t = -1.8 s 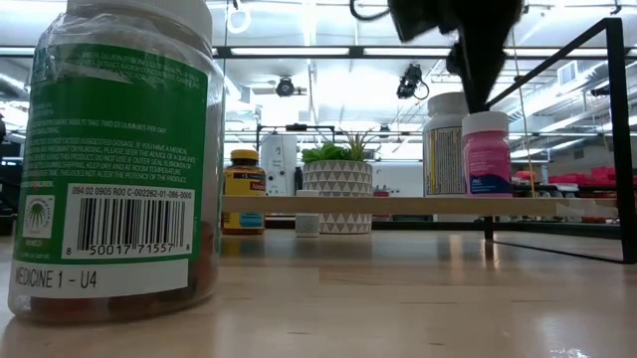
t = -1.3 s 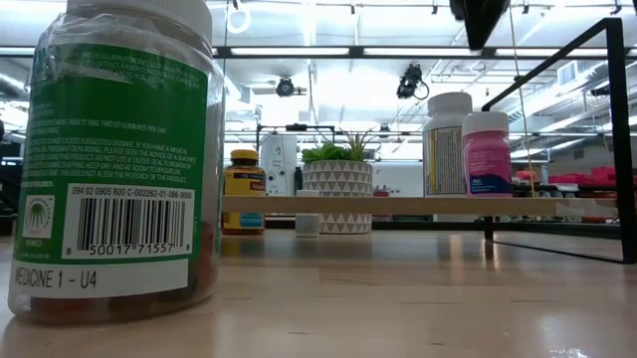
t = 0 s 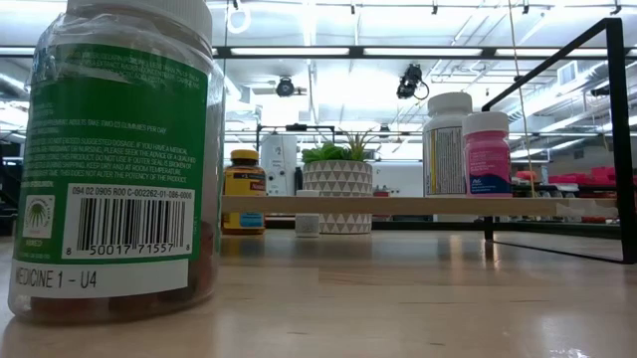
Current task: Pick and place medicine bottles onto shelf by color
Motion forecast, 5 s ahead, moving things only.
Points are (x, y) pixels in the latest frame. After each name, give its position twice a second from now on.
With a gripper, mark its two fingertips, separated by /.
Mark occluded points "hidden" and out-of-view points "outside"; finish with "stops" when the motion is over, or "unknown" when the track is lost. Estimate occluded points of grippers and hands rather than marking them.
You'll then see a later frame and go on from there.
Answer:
green-label gummy bottle: (118, 157) (118, 157) (118, 157) (118, 157) (118, 157) (119, 157) (125, 154) (104, 98) (151, 102) (216, 124) (235, 140)
robot's left gripper: outside outside (190, 21)/outside (217, 60)/outside (206, 89)/outside (206, 104)/(109, 0) (191, 99)/(130, 33) (163, 69)/outside (204, 52)/(179, 10) (244, 96)/(229, 83) (249, 113)/(238, 104)

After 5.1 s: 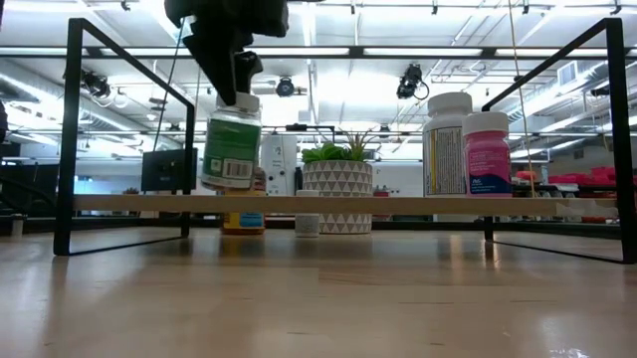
green-label gummy bottle: (233, 142) (226, 149) (216, 147) stops
robot's left gripper: (245, 116)/(234, 107) (241, 127)/(229, 116) (231, 124)/(219, 112) (238, 98)/(230, 83) (240, 93)/(255, 85) (236, 120)/(255, 114) (235, 142)/(252, 139) (237, 145)/(252, 143) (235, 152)/(250, 149) (237, 158)/(252, 156) (241, 164)/(255, 161)

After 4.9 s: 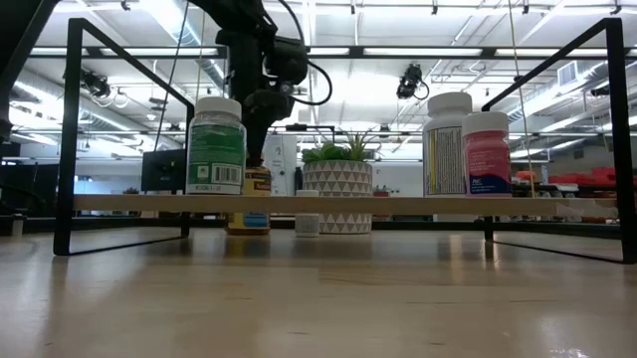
yellow fish oil bottle: (249, 193) (249, 193) (246, 193) (240, 177) (259, 129) (284, 76) (279, 40) (240, 33) (193, 74) (187, 114) (186, 116)
robot's left gripper: (241, 164)/(255, 161) (245, 163)/(259, 161) (247, 163)/(258, 161) (233, 154)/(240, 153) (253, 99)/(262, 93) (277, 54)/(283, 40) (284, 18)/outside (248, 15)/outside (216, 48)/(203, 24) (204, 84)/(192, 68) (207, 74)/(202, 52)

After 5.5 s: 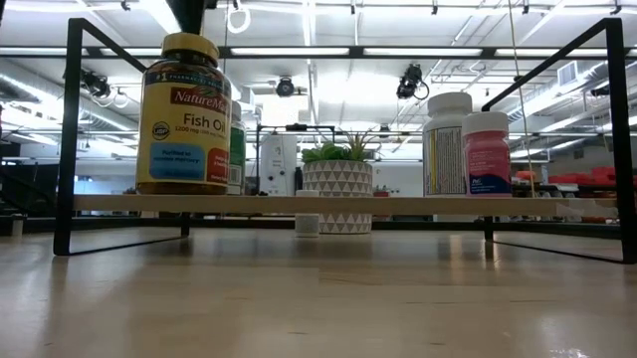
small white pill bottle: (308, 214) (308, 214) (308, 214) (308, 214) (308, 214) (308, 214) (308, 214) (308, 214) (308, 214) (308, 209) (308, 185)
robot's left gripper: (196, 45)/(193, 10) outside (303, 35)/(316, 18) (301, 142)/(317, 138) (301, 174)/(321, 172) (299, 186)/(318, 186) (301, 190)/(319, 190) (301, 193)/(320, 193) (298, 202)/(316, 204) (300, 202)/(313, 204) (291, 193)/(300, 194)

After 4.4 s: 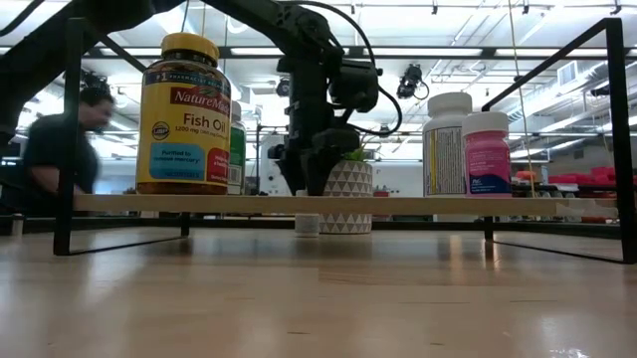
small white pill bottle: (308, 214) (308, 190) (309, 166) (309, 145) (311, 151) (312, 157) (311, 160) (302, 160) (289, 163) (285, 167) (285, 169)
robot's left gripper: (299, 202)/(314, 204) (290, 199)/(299, 201) (303, 156)/(311, 154) (302, 137)/(306, 133) (320, 139)/(322, 134) (308, 153)/(309, 149) (306, 152)/(305, 149) (304, 154)/(302, 151) (297, 148)/(296, 144) (284, 165)/(283, 161) (284, 166)/(283, 161)

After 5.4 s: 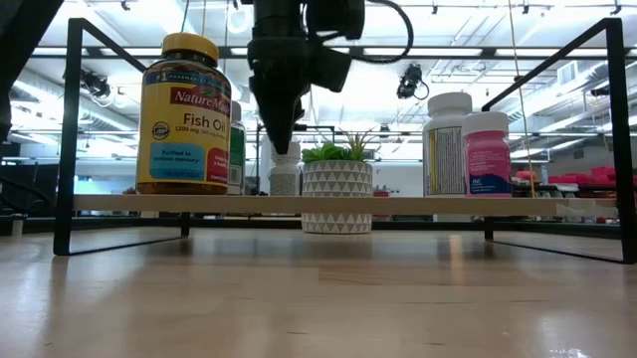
robot's left gripper: (283, 162)/(283, 155) (280, 133)/(279, 122) (318, 62)/(323, 38) (319, 43)/(324, 16) (318, 36)/(322, 8) (310, 10)/outside (306, 8)/outside outside outside outside outside

